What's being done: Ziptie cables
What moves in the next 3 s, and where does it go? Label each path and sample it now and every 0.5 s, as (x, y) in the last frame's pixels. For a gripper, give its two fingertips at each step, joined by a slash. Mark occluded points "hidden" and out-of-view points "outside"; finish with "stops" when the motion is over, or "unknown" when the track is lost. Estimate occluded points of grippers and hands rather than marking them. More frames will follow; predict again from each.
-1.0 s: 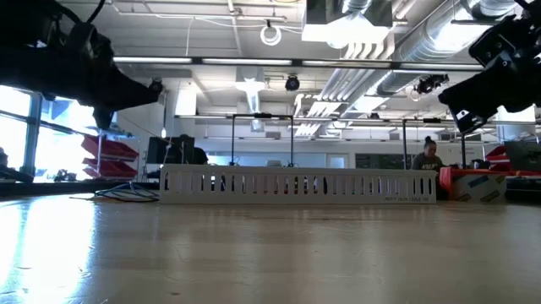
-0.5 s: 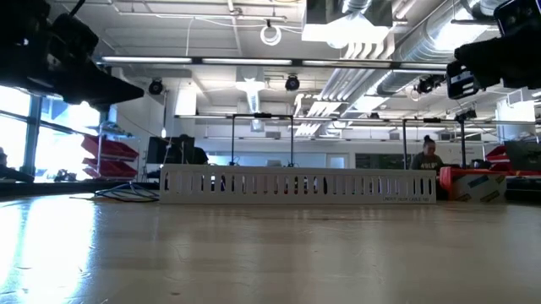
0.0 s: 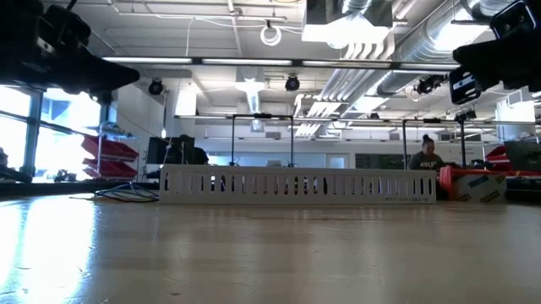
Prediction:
robot's right gripper: (457, 52)/(457, 52) (438, 69)/(438, 69) stops

